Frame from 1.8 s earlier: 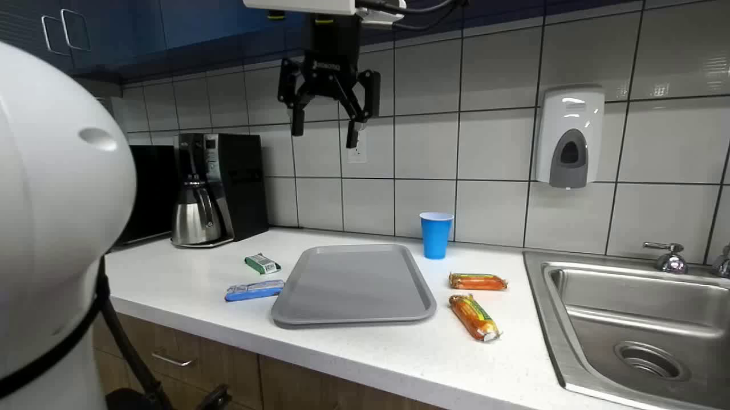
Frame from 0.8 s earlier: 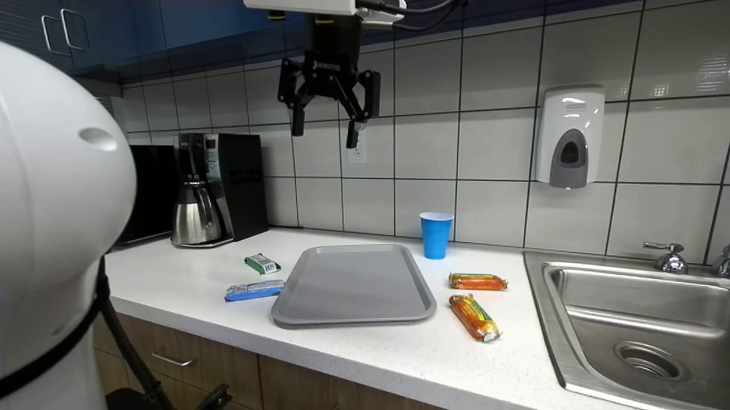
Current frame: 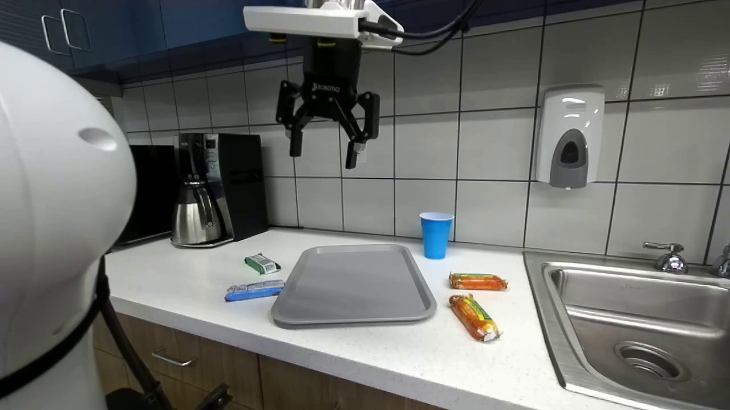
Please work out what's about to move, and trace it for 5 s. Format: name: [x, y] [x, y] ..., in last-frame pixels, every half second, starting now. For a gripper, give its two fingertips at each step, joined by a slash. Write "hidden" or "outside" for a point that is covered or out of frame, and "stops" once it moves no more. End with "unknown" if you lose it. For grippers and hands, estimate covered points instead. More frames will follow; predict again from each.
gripper: [351, 168]/[299, 158] [376, 189]/[318, 184] [405, 212]/[347, 206] [424, 236]/[366, 229] [442, 255]/[385, 250] [467, 268]/[410, 265] [493, 284]/[437, 281] [510, 297]/[455, 295] [521, 305]/[468, 308] [509, 304]/[459, 307] [508, 312]/[458, 316]

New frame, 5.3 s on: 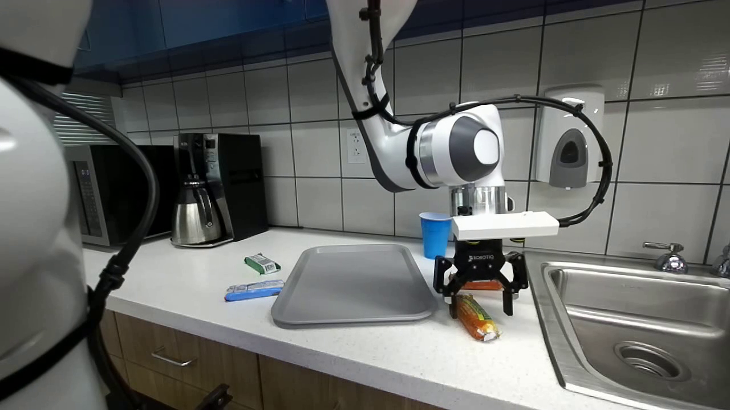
orange snack bar: [473, 317] [478, 311] [482, 306] [468, 294] [443, 277] [416, 278] [393, 285] [390, 291] stops
gripper: [505, 314]/[456, 318] [494, 322]/[468, 324] [493, 319]/[471, 321] [488, 290]/[467, 293] [454, 280]/[434, 282] [417, 283]/[397, 285] [400, 289]/[380, 291] [400, 296]/[380, 297] [404, 301]/[375, 303] [414, 286]/[370, 287] [421, 261]/[377, 259]

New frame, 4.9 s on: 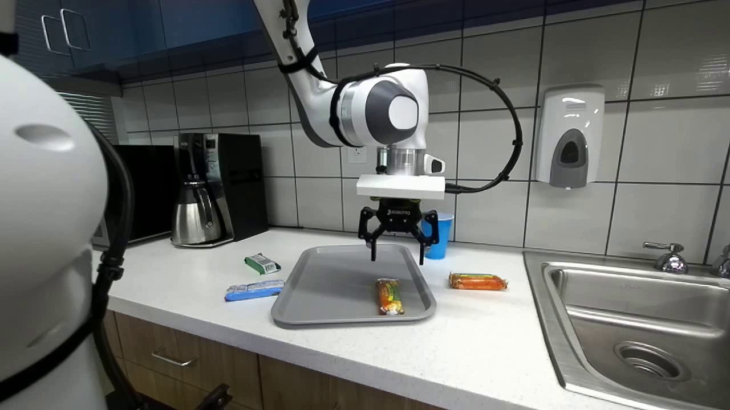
gripper: [419, 264]/[375, 262] [426, 256]/[382, 251] [426, 256]/[382, 251] [428, 255]/[384, 250] [450, 251]/[408, 245] [475, 256]/[437, 247] [480, 267]/[448, 256] [485, 278]/[457, 266] [486, 284]/[460, 272] [485, 286]/[458, 274] [487, 288]/[464, 277]

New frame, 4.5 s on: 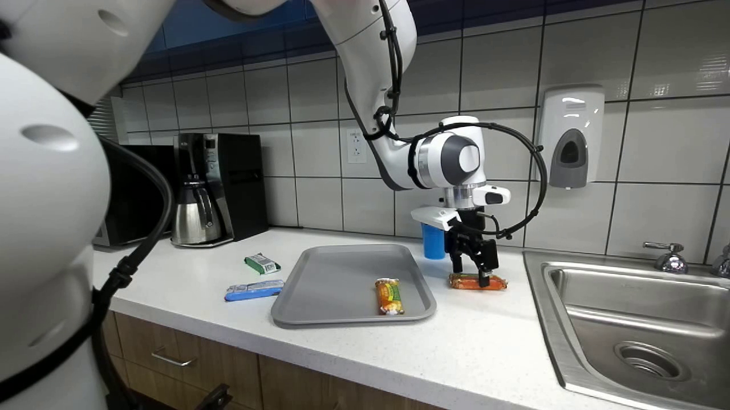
orange snack bar: [478, 281] [477, 281] [477, 281] [467, 269] [456, 255] [439, 249] [415, 253] [398, 256] [393, 260] [389, 265] [387, 269]
gripper: [485, 286]/[458, 274] [487, 288]/[463, 277] [482, 288]/[469, 282] [483, 275]/[470, 270] [470, 257]/[458, 253] [443, 254]/[430, 250] [419, 256]/[406, 253] [402, 262]/[388, 260] [398, 266]/[383, 263] [398, 268]/[382, 266] [408, 260]/[375, 257]

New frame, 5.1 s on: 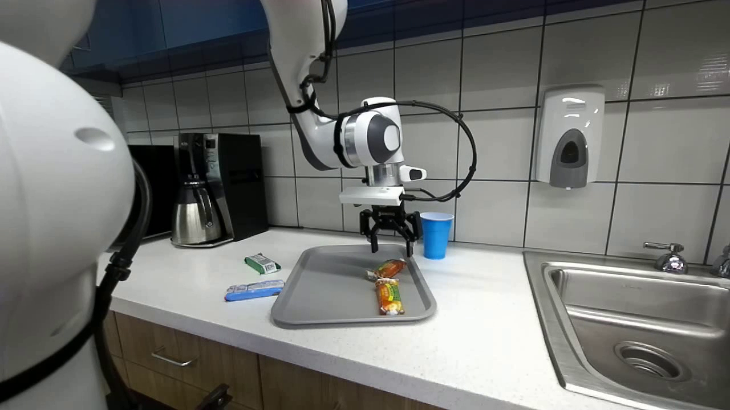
gripper: [409, 255]/[376, 252] [410, 253]/[376, 250] [410, 253]/[376, 250] [408, 253]/[374, 251] [392, 249]/[359, 248] [371, 246]/[338, 246] [350, 241]/[317, 242] [329, 239]/[296, 242] [311, 240]/[278, 244] [293, 243]/[260, 249] [279, 250]/[247, 256]

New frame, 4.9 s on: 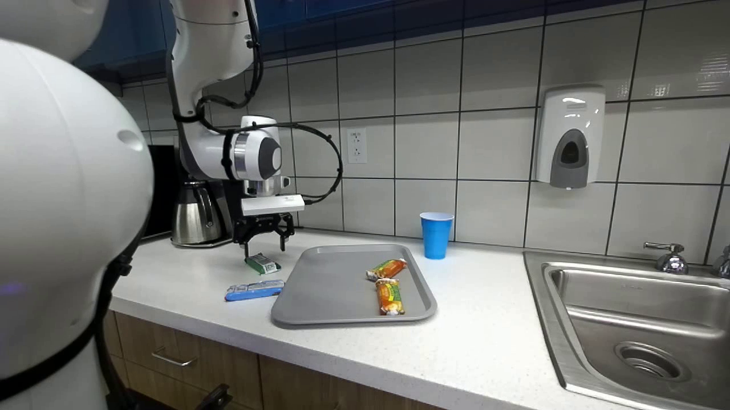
green snack bar: [262, 263] [262, 263] [262, 263] [265, 263] [271, 259] [283, 253] [299, 252] [316, 250] [326, 254] [328, 260] [328, 264]
gripper: [281, 249]/[248, 255] [275, 256]/[243, 264] [276, 256]/[244, 265] [272, 262]/[258, 266] [276, 260]/[262, 265] [285, 245]/[271, 250] [307, 240]/[294, 244] [324, 245]/[310, 249] [335, 254]/[320, 257] [342, 254]/[317, 260] [347, 248]/[314, 255]

